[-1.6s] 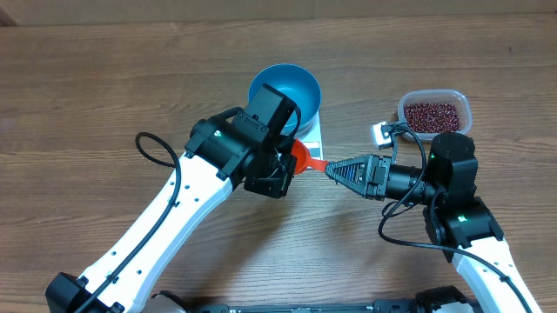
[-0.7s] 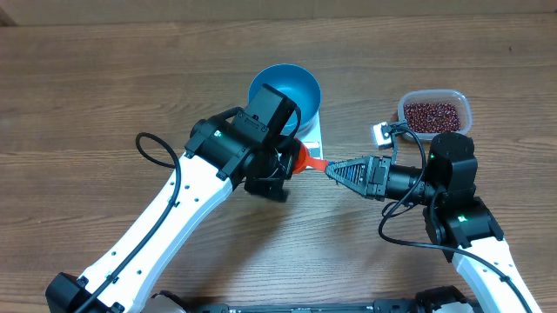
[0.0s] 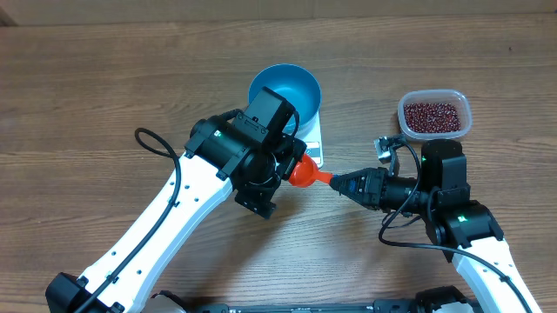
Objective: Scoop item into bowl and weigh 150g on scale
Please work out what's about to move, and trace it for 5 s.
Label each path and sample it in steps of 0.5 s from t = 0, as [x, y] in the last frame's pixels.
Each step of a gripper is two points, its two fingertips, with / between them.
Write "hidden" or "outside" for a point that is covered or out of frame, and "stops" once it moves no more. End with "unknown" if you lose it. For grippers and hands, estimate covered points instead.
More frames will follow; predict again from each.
orange measuring scoop: [310, 174] [326, 175] [346, 174] [371, 171] [393, 169] [414, 168] [422, 167] stops
robot's left gripper: [275, 204]/[298, 160] [261, 198]/[303, 174] [246, 182]/[294, 180] [241, 177]/[288, 178] [238, 175]/[286, 176] [240, 171]/[288, 172] [269, 160]/[269, 160] [276, 161]/[276, 161] [276, 167]/[276, 167] [283, 155]/[283, 155] [294, 162]/[295, 162]
robot's right gripper: [335, 181]/[335, 181] [344, 181]/[344, 181] [360, 183]/[361, 183] [385, 181]/[385, 181] [415, 180]/[415, 180] [424, 180]/[424, 180] stops

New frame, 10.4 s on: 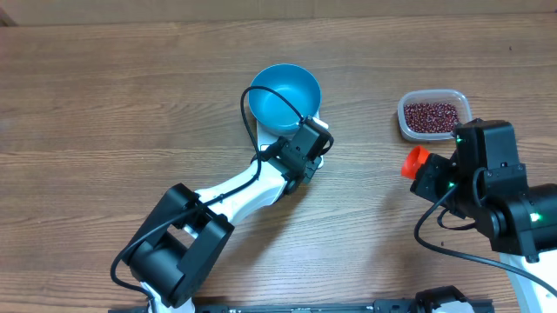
robot's left gripper: [298, 151]/[298, 151] [298, 152]/[298, 152] [298, 151]/[299, 151] [298, 151]/[298, 151] [297, 151]/[297, 151] [297, 151]/[297, 151] [298, 150]/[298, 150] [297, 151]/[297, 151] [297, 153]/[297, 153] [292, 159]/[304, 167] [255, 157]/[298, 179]

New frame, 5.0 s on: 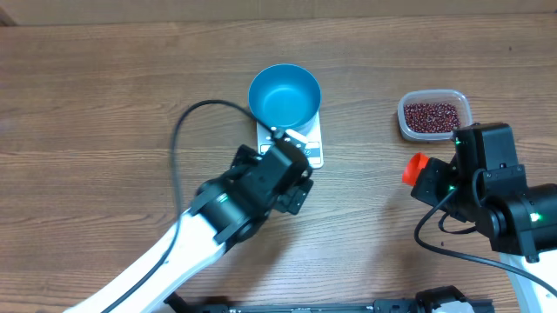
robot's left gripper: [255, 157]/[298, 179] [213, 154]/[264, 169] [213, 155]/[263, 170] [204, 153]/[253, 168] [206, 152]/[254, 168] [217, 148]/[263, 164] [231, 135]/[277, 154] [226, 139]/[272, 160] [229, 142]/[274, 162] stops

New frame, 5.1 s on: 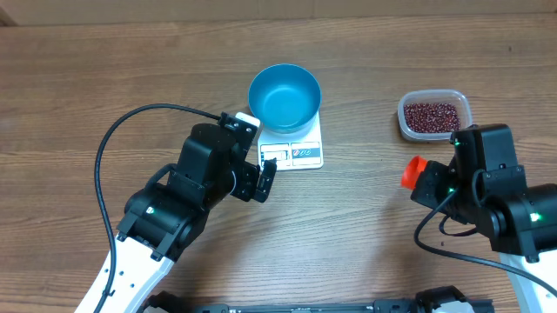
orange measuring scoop: [419, 175] hidden hidden hidden hidden [461, 106] hidden hidden hidden hidden hidden
robot's right gripper: [423, 186]/[423, 186] [429, 182]/[429, 183] [423, 167]/[423, 167] [433, 137]/[433, 137] [452, 126]/[452, 126] [463, 126]/[463, 126] [453, 128]/[453, 128] [455, 125]/[455, 125] [451, 130]/[451, 130] [450, 132]/[450, 132] [444, 133]/[444, 133]

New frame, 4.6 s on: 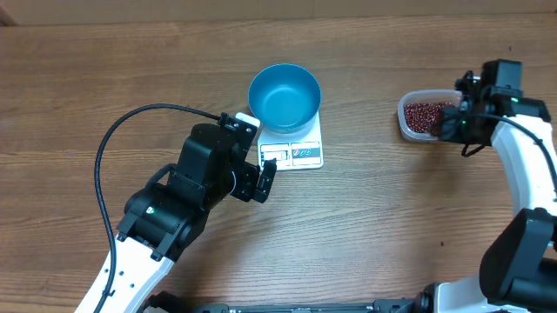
robot's right gripper: [451, 132]/[451, 132] [442, 133]/[442, 133] [438, 133]/[438, 133] [442, 135]/[442, 135] [442, 135]/[442, 135] [439, 135]/[439, 135] [436, 134]/[436, 134] [434, 133]/[434, 133] [439, 132]/[439, 132] [441, 134]/[441, 134] [446, 133]/[446, 133]

